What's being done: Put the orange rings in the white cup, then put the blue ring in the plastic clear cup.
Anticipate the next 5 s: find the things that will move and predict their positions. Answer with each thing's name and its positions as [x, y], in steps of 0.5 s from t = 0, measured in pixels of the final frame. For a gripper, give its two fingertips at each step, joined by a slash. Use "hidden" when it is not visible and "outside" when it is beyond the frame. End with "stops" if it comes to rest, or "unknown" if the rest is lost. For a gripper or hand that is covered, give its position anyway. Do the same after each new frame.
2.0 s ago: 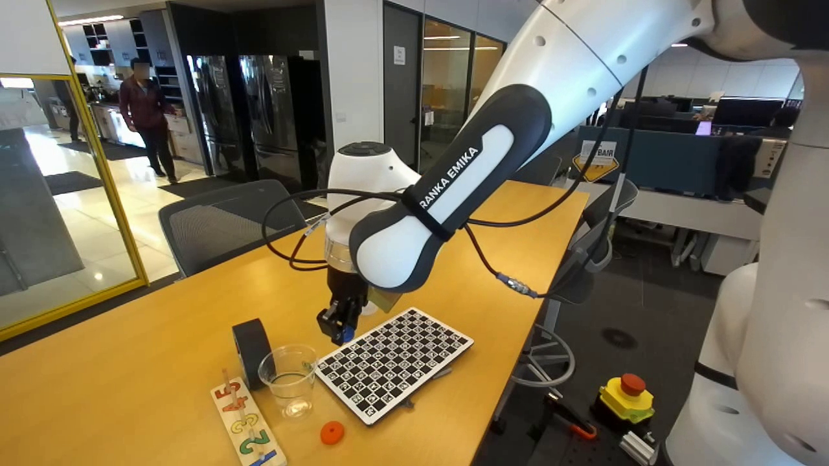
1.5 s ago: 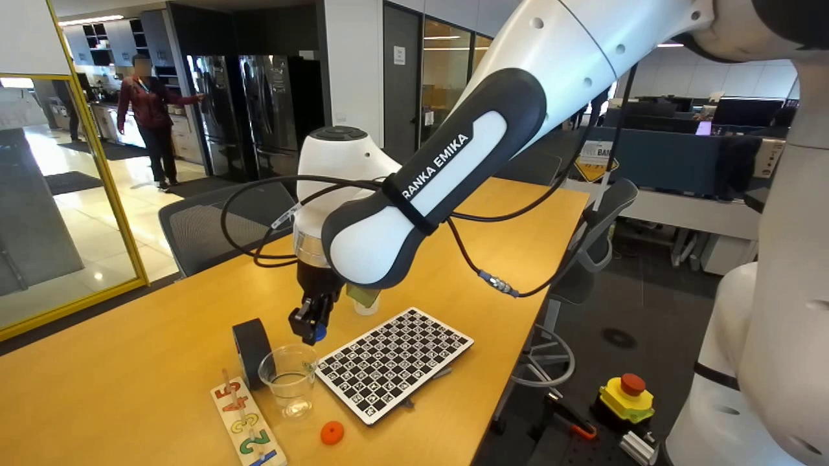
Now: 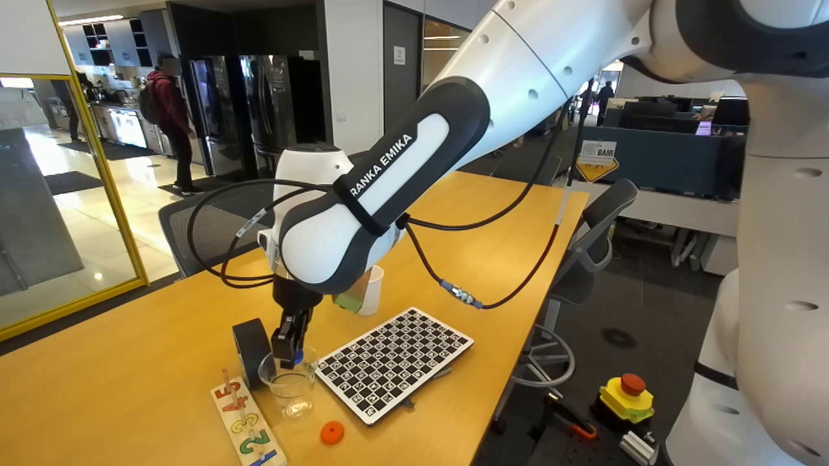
blue ring: [294, 357] [295, 383] [295, 405] stops
gripper: [295, 349]/[288, 365] [301, 342]/[288, 372] [307, 339]/[289, 377] [331, 349]/[306, 388] [345, 364]/[324, 407] [345, 380]/[336, 426] [342, 401]/[341, 450] [343, 402]/[348, 449] [337, 400]/[347, 444] [331, 403]/[343, 445] [326, 408]/[339, 450]

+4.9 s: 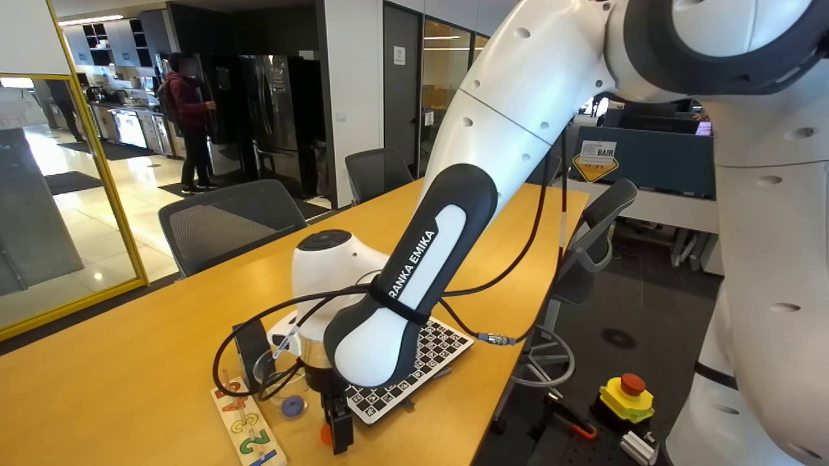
orange ring: [332, 432] [332, 432] [331, 432] [330, 430] [327, 421] [332, 379] [346, 299] [353, 280] [358, 265] [359, 264] hidden
gripper: [327, 407]/[340, 449] [326, 409]/[340, 451] [326, 413]/[338, 449] [326, 421]/[332, 440] [321, 413]/[325, 433] [331, 376]/[329, 395] [347, 293]/[342, 308] [359, 260]/[352, 272] [361, 262]/[354, 271] [364, 261]/[357, 271] [373, 253]/[356, 273]

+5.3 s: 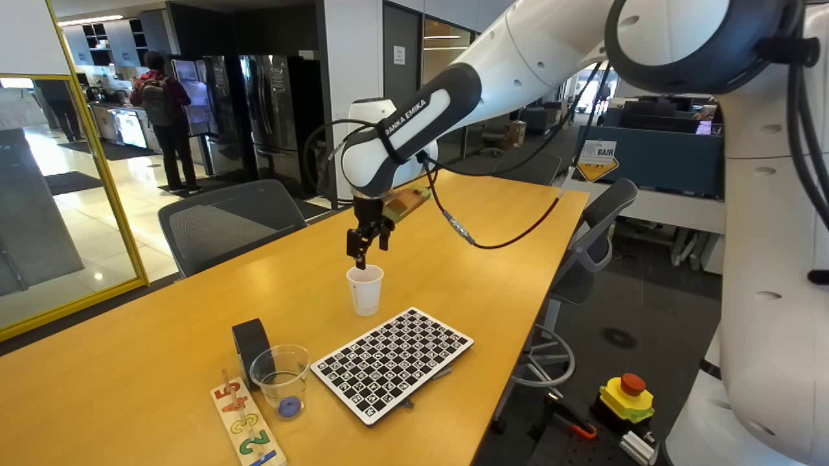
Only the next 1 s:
gripper: [383, 250]/[363, 268] [428, 251]/[401, 268] [467, 262]/[438, 279]

